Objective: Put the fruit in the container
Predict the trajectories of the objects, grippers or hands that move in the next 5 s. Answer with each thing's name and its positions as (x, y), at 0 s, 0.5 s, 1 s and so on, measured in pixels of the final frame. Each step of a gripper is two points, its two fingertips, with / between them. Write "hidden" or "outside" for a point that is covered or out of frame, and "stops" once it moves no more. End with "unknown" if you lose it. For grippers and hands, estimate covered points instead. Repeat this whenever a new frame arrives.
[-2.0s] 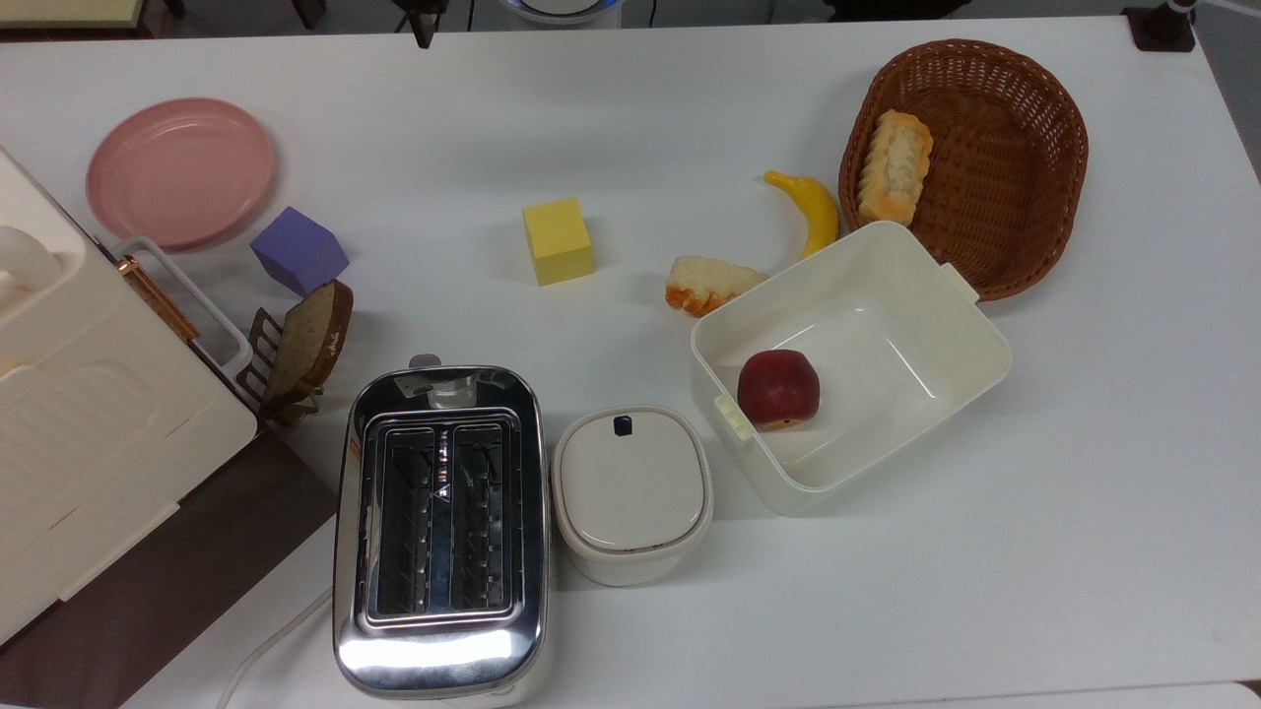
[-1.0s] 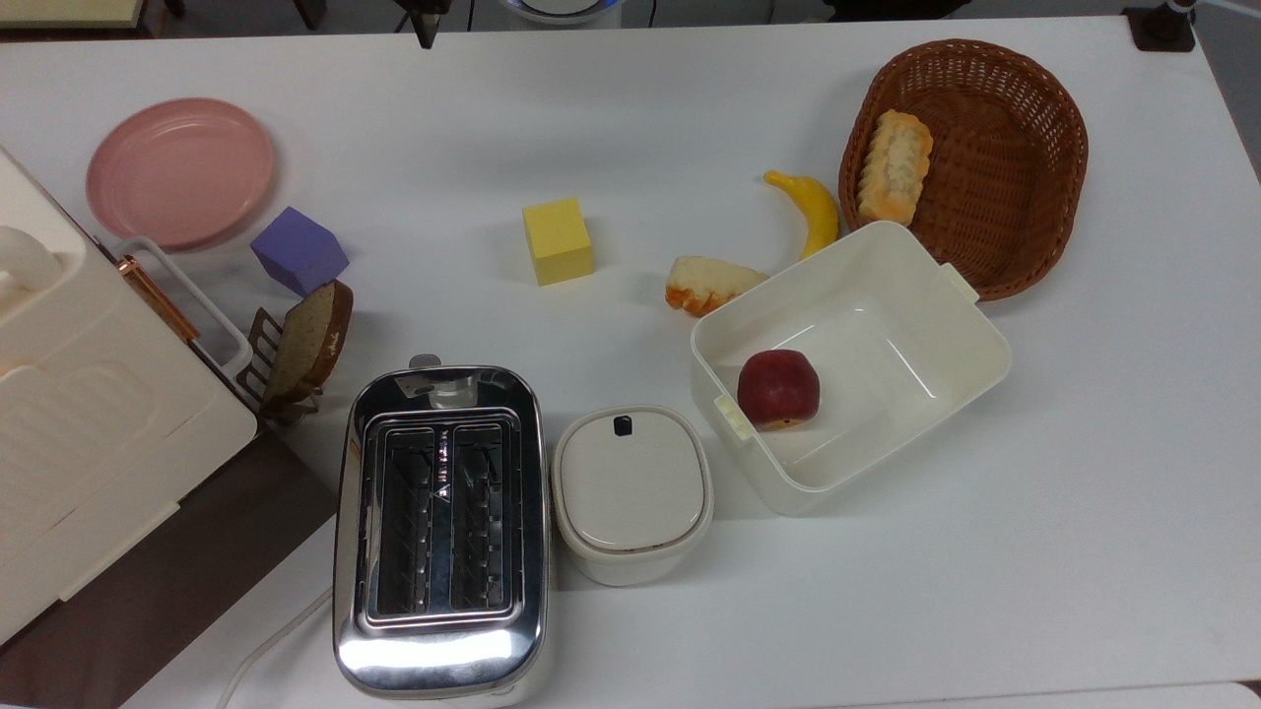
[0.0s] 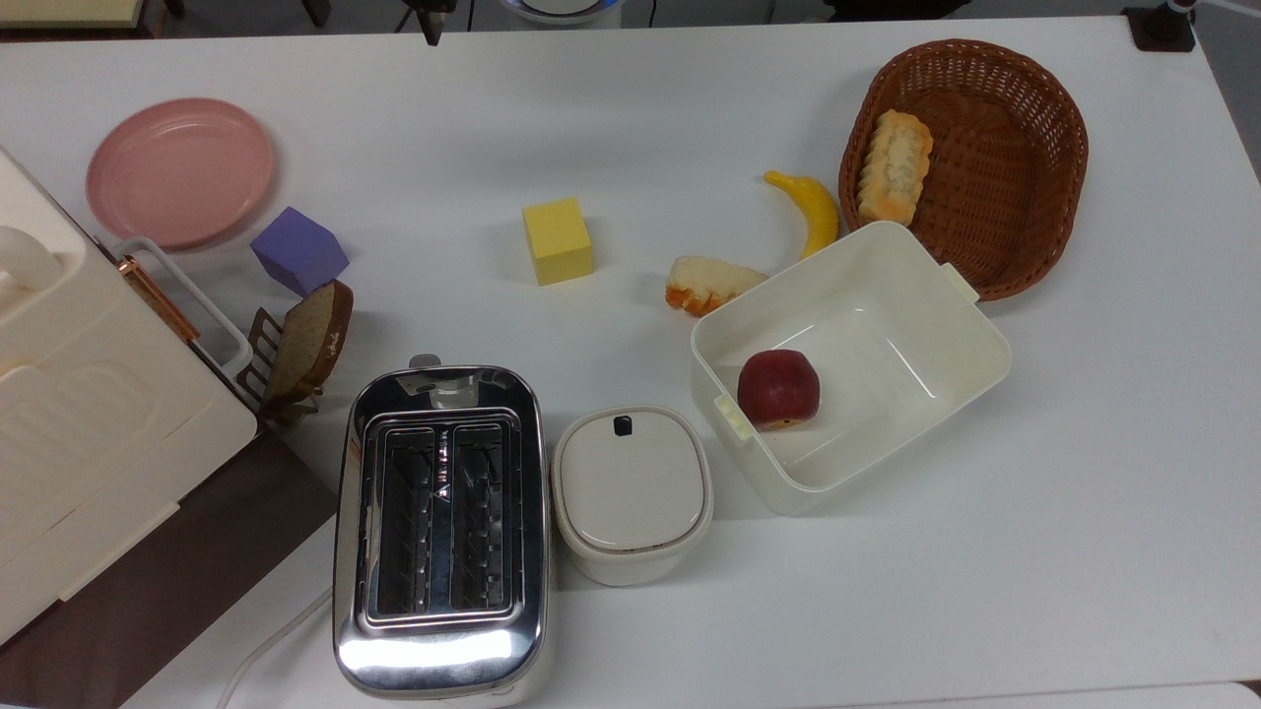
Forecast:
gripper: (329, 20)/(432, 38) (335, 30)/(439, 49) (321, 89)/(422, 109) (395, 128)/(493, 133) (437, 166)/(532, 167) (417, 161)/(513, 164) (416, 161)/(512, 164) (522, 163)/(616, 152) (750, 160)/(832, 139) (761, 202)/(828, 170) (732, 215)/(813, 210)

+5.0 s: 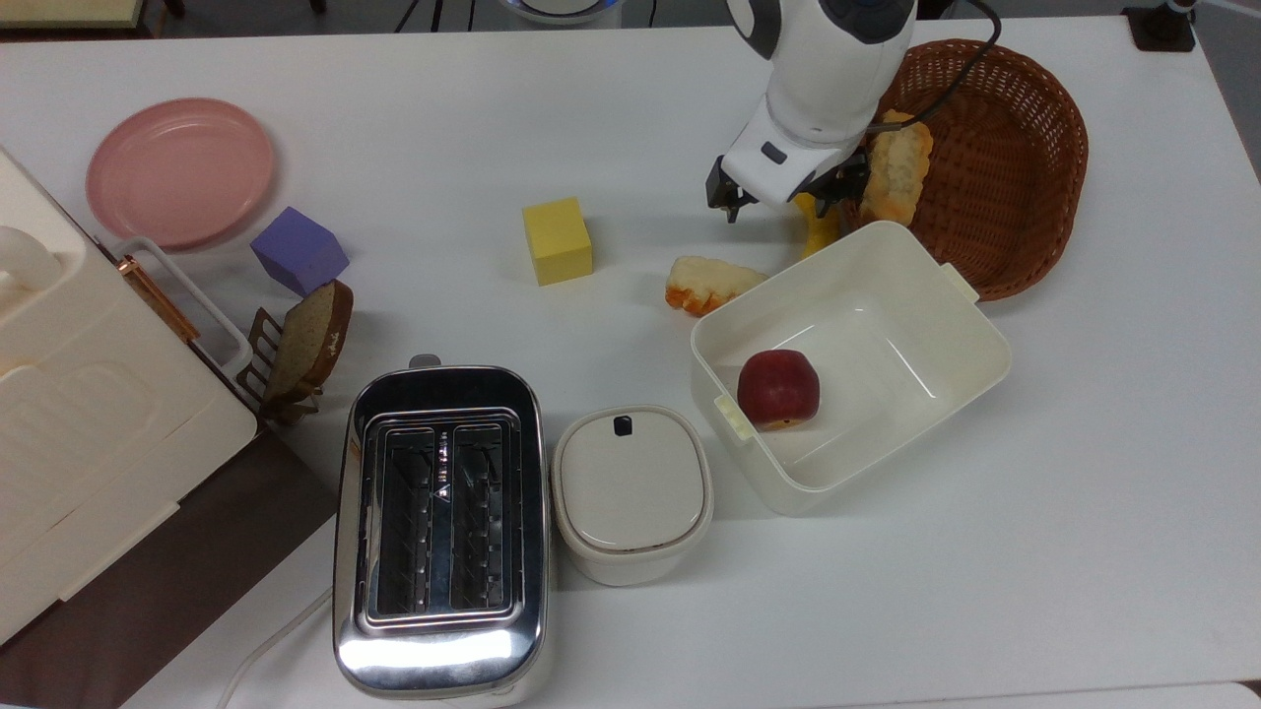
yellow banana: (814, 219) (816, 220) (816, 221) (816, 221) (817, 224) (816, 228) (816, 228) (816, 228) (816, 228) (813, 228) (740, 221)
pale pastry with orange crust: (717, 289) (717, 289) (717, 289) (717, 289) (717, 289) (717, 289) (717, 289) (717, 289) (717, 289) (715, 289) (668, 284)
gripper: (733, 214)/(814, 210) (764, 228)/(844, 228) (775, 246)/(854, 250) (758, 258)/(835, 266) (775, 244)/(857, 252) (763, 230)/(846, 241) (748, 223)/(829, 234) (758, 239)/(837, 249) (783, 255)/(857, 261) (806, 261)/(836, 263) (725, 202)/(756, 201)

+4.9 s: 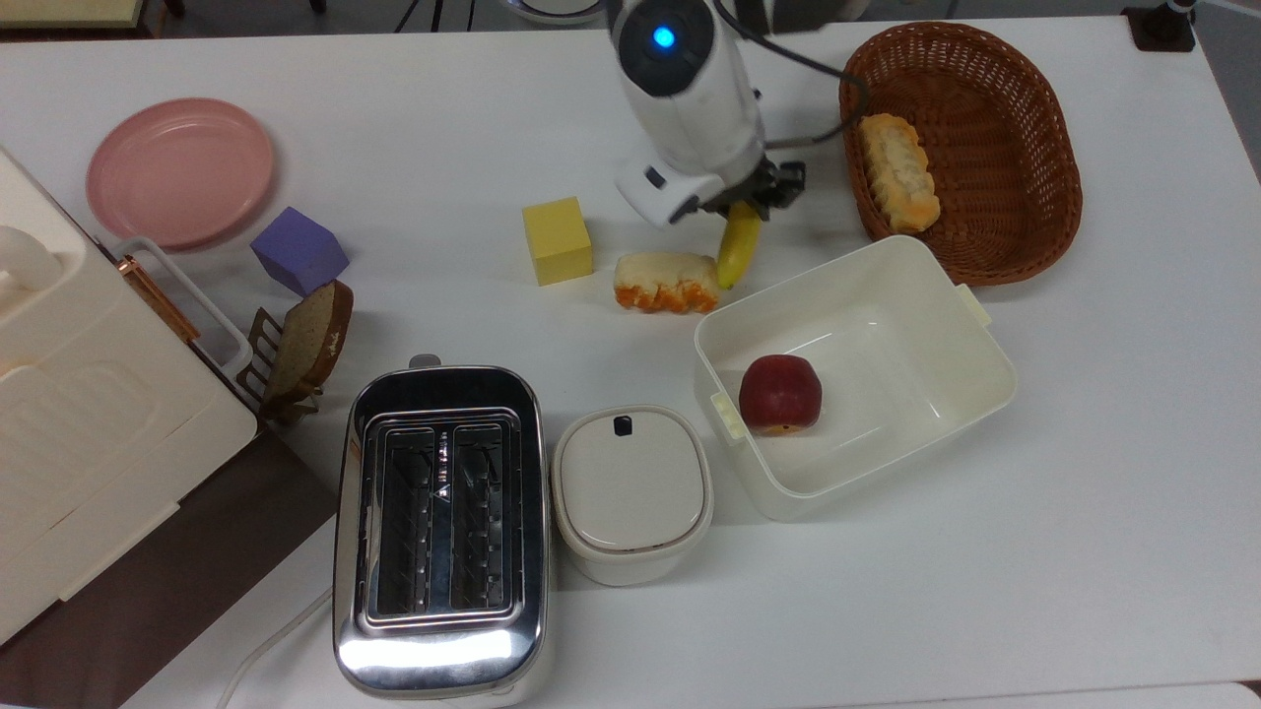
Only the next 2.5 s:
yellow banana: (739, 225) (750, 186) (786, 306) (827, 367) (835, 380) (835, 380)
gripper: (734, 214)/(764, 213) (743, 164)/(779, 161) (789, 306)/(823, 318) (758, 321)/(846, 355) (623, 200)/(720, 225) (433, 49)/(538, 60)

